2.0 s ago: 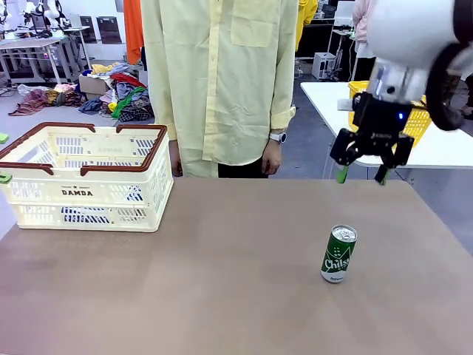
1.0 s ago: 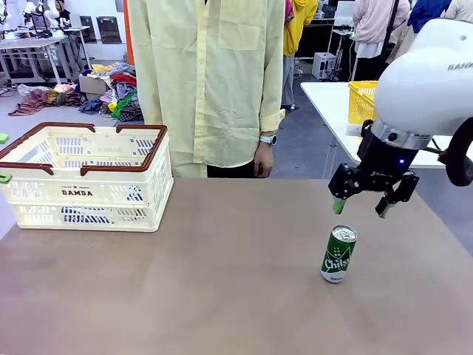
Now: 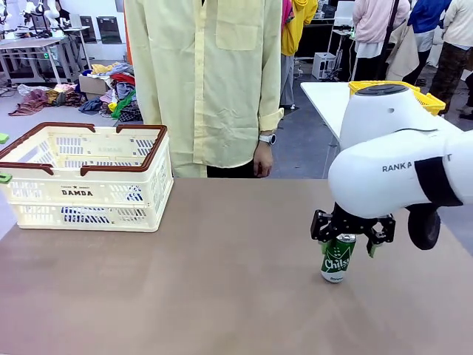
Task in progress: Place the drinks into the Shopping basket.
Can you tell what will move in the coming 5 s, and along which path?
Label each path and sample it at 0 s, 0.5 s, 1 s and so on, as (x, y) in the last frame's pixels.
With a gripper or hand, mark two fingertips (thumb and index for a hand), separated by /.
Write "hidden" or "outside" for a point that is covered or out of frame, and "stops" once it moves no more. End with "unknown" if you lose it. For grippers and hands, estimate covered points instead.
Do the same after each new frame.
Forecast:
green soda can: (338, 254) (338, 254) (338, 254) (323, 238) (298, 211) (222, 219) (193, 247) stops
hand on the left: outside outside (176, 172)/(174, 177) (179, 172)/(176, 177) (184, 172)/(180, 177) (188, 173)/(185, 177) outside outside outside outside (194, 174)/(190, 178)
hand on the right: (256, 175)/(260, 177) (254, 174)/(258, 176) (257, 172)/(261, 175) outside outside outside outside outside outside outside (276, 176)/(281, 177)
robot's right gripper: (368, 254)/(325, 250) (361, 251)/(320, 245) (351, 255)/(324, 250) (352, 255)/(326, 251) (331, 216)/(304, 213) (229, 211)/(202, 211) (203, 244)/(178, 249) (205, 244)/(181, 249) (213, 235)/(176, 243) (230, 199)/(188, 206) (360, 183)/(317, 175)

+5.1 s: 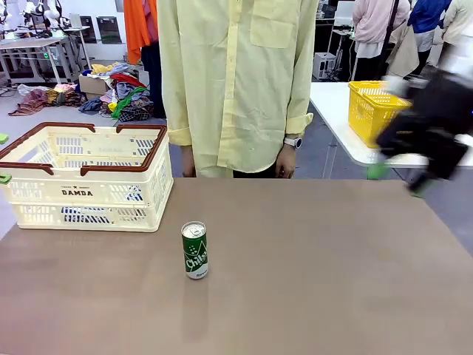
robot's left gripper: (3, 144)/(7, 179) (2, 144)/(6, 179) (2, 144)/(6, 179) (3, 144)/(6, 179) (68, 119)/(44, 150) (188, 200)/(148, 196) (211, 220)/(171, 210) (217, 222)/(177, 212) (218, 235)/(178, 233) (220, 248)/(182, 247) (217, 248)/(179, 247)
robot's right gripper: (397, 192)/(357, 177) outside outside outside stops

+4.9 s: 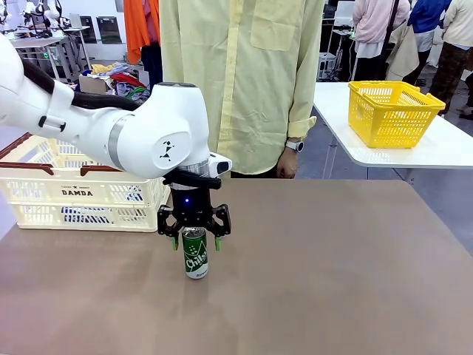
green soda can: (195, 250) (196, 250) (182, 207) (164, 168) (145, 132) (125, 96) (96, 125) (94, 157) (93, 173) (93, 179) (96, 180)
robot's left gripper: (217, 248)/(179, 247) (210, 251)/(185, 250) (207, 242)/(183, 240) (162, 120)/(136, 119) (133, 105)/(111, 104) (136, 97)/(114, 96) (105, 124)/(87, 122) (100, 157)/(84, 154) (102, 177)/(86, 173) (102, 179)/(86, 176) (106, 173)/(79, 169)

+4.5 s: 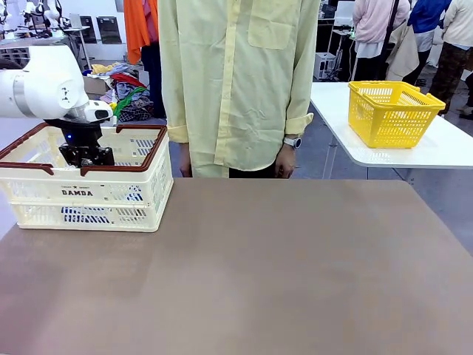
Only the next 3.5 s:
robot's left gripper: (102, 179)/(86, 176) (106, 173)/(79, 169) (97, 147)/(66, 145) (68, 100)/(38, 117) outside outside outside outside

